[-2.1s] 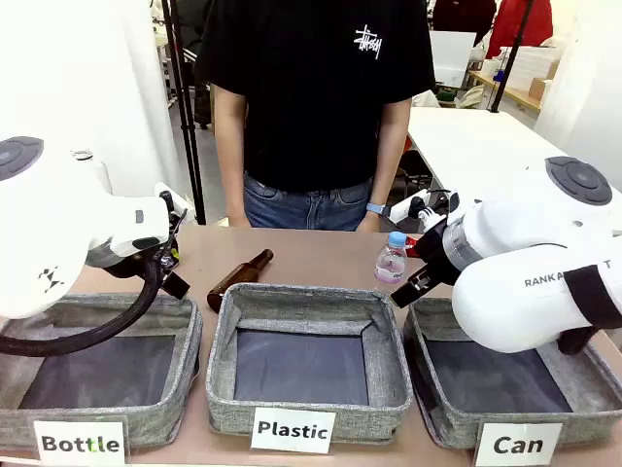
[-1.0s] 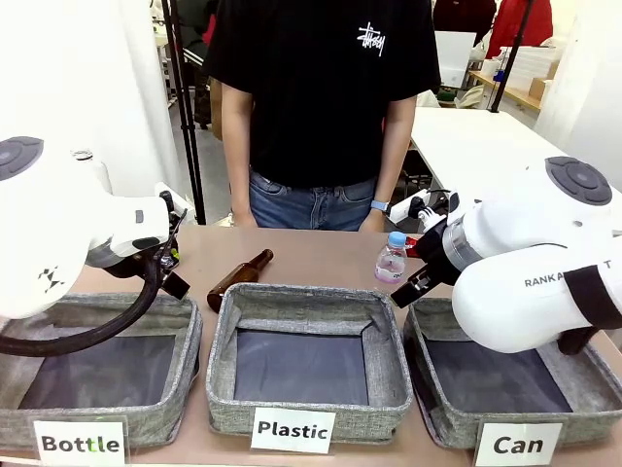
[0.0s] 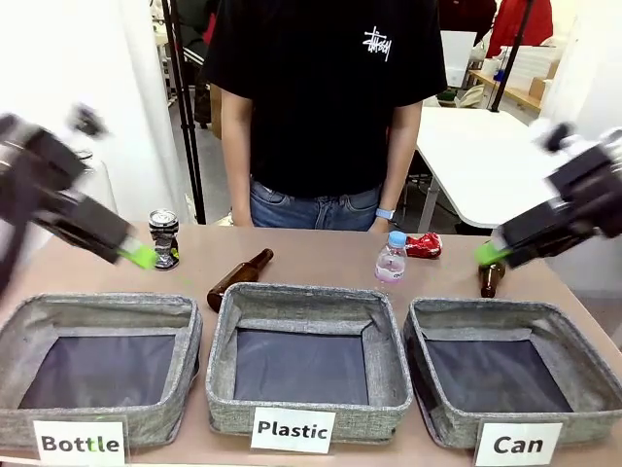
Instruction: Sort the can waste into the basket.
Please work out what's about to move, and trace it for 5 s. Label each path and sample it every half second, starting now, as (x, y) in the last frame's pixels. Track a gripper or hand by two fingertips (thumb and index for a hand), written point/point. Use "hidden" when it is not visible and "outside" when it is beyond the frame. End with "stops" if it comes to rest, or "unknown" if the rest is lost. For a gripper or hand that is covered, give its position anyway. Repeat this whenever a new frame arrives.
small plastic bottle with pink label and blue cap: (391, 265) (391, 265) (391, 265) (390, 264) (387, 262) (322, 225) (324, 279) (284, 388) (290, 378) (296, 369) (300, 363)
hand on the left: (253, 246)/(244, 260) (250, 248)/(242, 262) (249, 249)/(241, 263) (248, 249)/(240, 262) (247, 247)/(239, 261) (247, 246)/(239, 260) (247, 245)/(239, 259) (241, 245)/(233, 259) (229, 245)/(221, 259) (216, 245)/(209, 259) (213, 241)/(205, 255)
hand on the right: (366, 242)/(373, 258) (368, 240)/(375, 254) (371, 224)/(385, 237) (388, 212)/(415, 240) (367, 256)/(391, 283) (329, 210)/(297, 235) (322, 249)/(304, 269) (328, 222)/(300, 225) (329, 228)/(315, 236) (330, 235)/(329, 247) (332, 239)/(339, 254)
robot's left gripper: (155, 267)/(127, 262) outside outside outside outside (103, 199)/(73, 226) (118, 204)/(86, 228) (131, 224)/(98, 243) (141, 238)/(111, 248) (147, 249)/(123, 242) (146, 249)/(122, 242)
robot's right gripper: (502, 265)/(474, 258) outside outside outside stops

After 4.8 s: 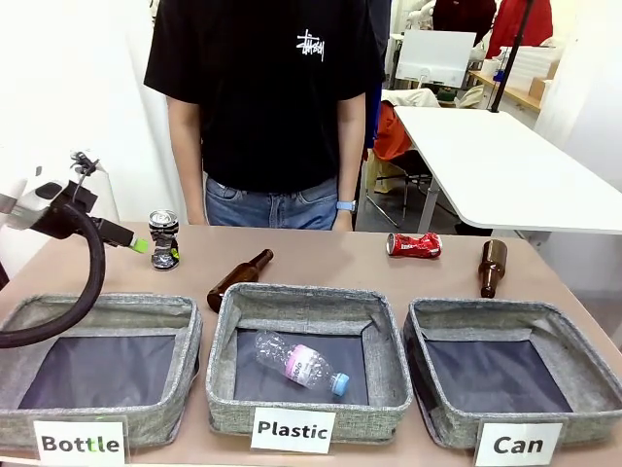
brown glass bottle: (237, 282) (237, 282) (237, 282) (237, 282) (236, 278) (250, 231) (245, 218) (153, 273) (94, 353) (88, 370) (89, 371)
hand on the left: (209, 245)/(201, 259) (220, 234)/(212, 249) (248, 221)/(234, 246) (267, 259)/(237, 278) (262, 274)/(234, 289) (269, 234)/(241, 242) (262, 227)/(235, 219) (179, 253)/(131, 274) (145, 322)/(74, 342) (173, 289)/(111, 311) (198, 259)/(152, 281)
hand on the right: (330, 238)/(337, 254) (334, 239)/(340, 255) (341, 239)/(347, 255) (346, 239)/(353, 254) (349, 239)/(356, 255) (360, 239)/(367, 255) (376, 241)/(383, 256) (374, 240)/(380, 255) (367, 236)/(374, 252) (360, 237)/(367, 252) (356, 237)/(363, 253)
robot's left gripper: (145, 249)/(121, 242) (147, 248)/(124, 241) (157, 254)/(139, 243) (136, 253)/(123, 244) (2, 248)/(1, 241) outside outside outside outside outside outside

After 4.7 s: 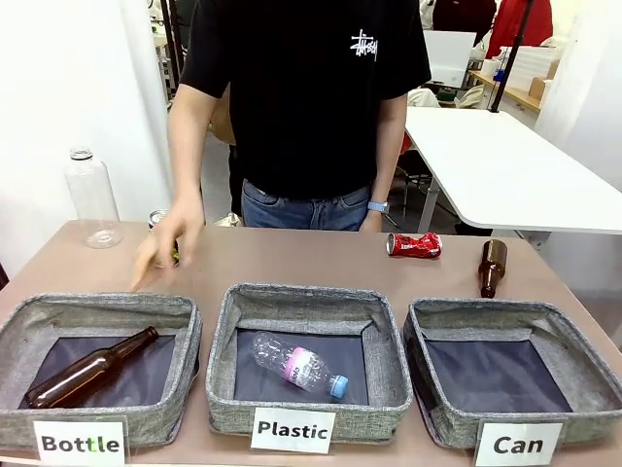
brown glass bottle: (492, 268) (492, 268) (492, 268) (492, 268) (492, 268) (492, 268) (492, 268) (492, 268) (492, 268) (492, 263) (493, 255)
hand on the left: (189, 265)/(134, 288) (204, 256)/(165, 276) (220, 247)/(195, 265) (235, 238)/(225, 253) (237, 239)/(228, 254) (240, 241)/(231, 255) (243, 242)/(234, 256) (248, 243)/(239, 257) (259, 241)/(250, 255) (264, 240)/(255, 255) (265, 239)/(257, 254)
hand on the right: (358, 237)/(364, 253) (355, 237)/(362, 253) (352, 237)/(359, 253) (350, 237)/(357, 253) (354, 237)/(360, 253) (357, 237)/(364, 252) (360, 233)/(369, 246) (368, 224)/(377, 233) (432, 231)/(459, 241) (474, 251)/(508, 259) (485, 264)/(508, 264)
robot's left gripper: outside outside outside/(8, 208) (65, 206)/(62, 214) (99, 218)/(87, 222) (120, 245)/(113, 235) (124, 240)/(115, 225) (144, 244)/(133, 226) (155, 251)/(145, 234) (167, 256)/(159, 238) (173, 253)/(167, 237)

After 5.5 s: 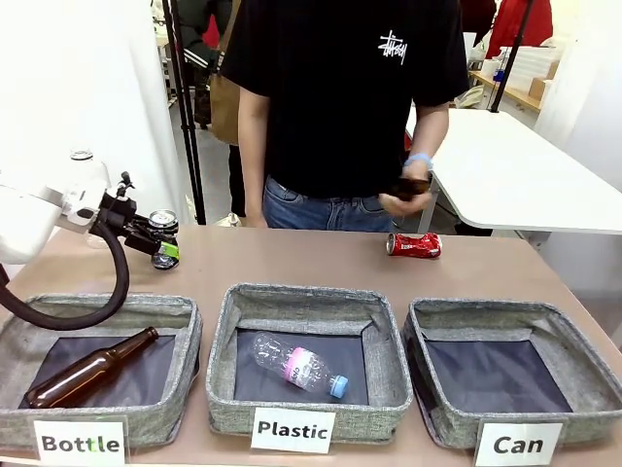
brown glass bottle: (408, 187) (339, 173) (334, 172) (329, 171) (299, 189) (188, 288) (147, 357) (153, 369) stops
crushed black can: (164, 240) (167, 237) (113, 233) (60, 228) (17, 224) hidden hidden hidden hidden (71, 206) (97, 206)
hand on the left: (269, 238)/(259, 253) (284, 228)/(271, 239) (300, 201)/(289, 221) (317, 175)/(307, 202) (308, 170)/(292, 197) (214, 261)/(171, 272) (176, 324)/(137, 341) (188, 313)/(165, 331) (209, 280)/(193, 297) (230, 248)/(220, 263) (231, 241)/(222, 256)
hand on the right: (382, 197)/(400, 211) (343, 161)/(323, 181) (346, 163)/(323, 185) (349, 165)/(323, 189) (351, 180)/(333, 200) (362, 222)/(370, 230) (374, 230)/(381, 242) (367, 232)/(373, 246) (358, 235)/(364, 249) (349, 237)/(356, 252) (348, 237)/(355, 253)
robot's left gripper: (178, 253)/(175, 240) (181, 248)/(179, 241) (182, 245)/(181, 242) (158, 233)/(158, 233) (28, 247)/(28, 247) outside outside outside outside (86, 239)/(86, 239) (129, 238)/(129, 238)

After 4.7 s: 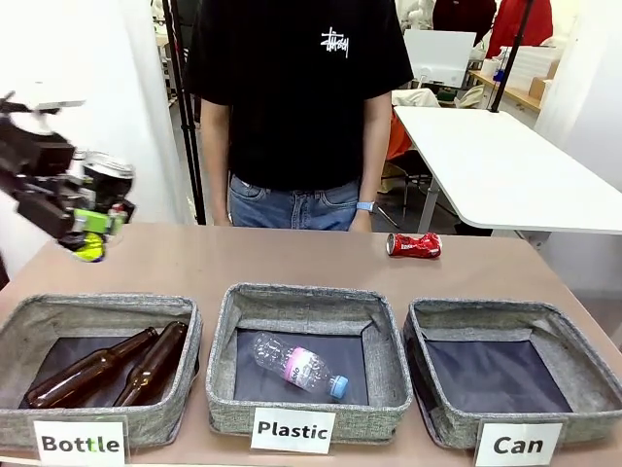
crushed black can: (99, 206) (95, 205) (128, 211) (308, 236) (469, 276) (527, 308) (530, 311) (529, 332) (520, 373) (516, 392) (516, 392)
large clear plastic bottle: (93, 199) (93, 199) (93, 199) (93, 199) (93, 199) (93, 199) (93, 199) (121, 205) hidden (296, 193) hidden
hand on the left: (232, 240)/(224, 255) (230, 242)/(221, 256) (227, 243)/(219, 257) outside outside (115, 202)/(97, 211) (114, 215)/(92, 215) (135, 227)/(112, 228) outside (315, 170)/(290, 199) (316, 180)/(293, 205)
robot's left gripper: (124, 238)/(124, 238) (118, 235)/(118, 235) (139, 240)/(139, 240) (339, 271)/(339, 271) (525, 317)/(525, 317) (540, 340)/(540, 340) (541, 350)/(542, 344) (543, 356)/(544, 339) (539, 361)/(542, 323) (541, 359)/(541, 318) (593, 322)/(575, 286)

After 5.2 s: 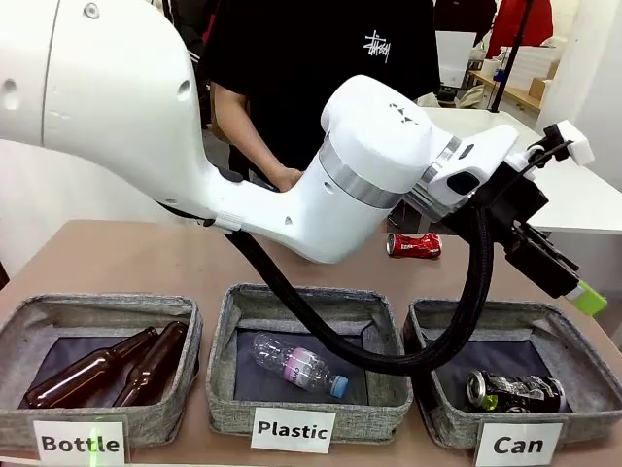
small plastic bottle with pink label and blue cap: (299, 365) (299, 365) (286, 377) (284, 382) (285, 385) stops
large clear plastic bottle: hidden (300, 269) (315, 307) (314, 326) (307, 337) (301, 349) stops
hand on the left: (317, 187)/(295, 209) (320, 230)/(296, 248) (327, 253)/(300, 274) (303, 252)/(281, 272) (272, 247)/(256, 264) (241, 241)/(231, 256) (235, 240)/(226, 254) (234, 240)/(225, 255) (233, 240)/(224, 255) (236, 244)/(227, 258) (259, 241)/(250, 256)
hand on the right: outside outside outside outside outside (346, 237)/(353, 253) (347, 238)/(354, 253) (349, 238)/(356, 254) (351, 238)/(358, 254) (360, 241)/(366, 257) (371, 242)/(378, 258)
robot's left gripper: (602, 310)/(581, 275) outside/(602, 281) outside outside (576, 242)/(543, 218) (359, 177)/(341, 179) (134, 218)/(146, 243) (27, 215)/(51, 252) (52, 217)/(74, 252) stops
robot's right gripper: outside outside outside outside outside outside (522, 264)/(539, 209) (473, 272)/(482, 218) (470, 273)/(479, 218) (470, 273)/(480, 218) (461, 270)/(454, 226)

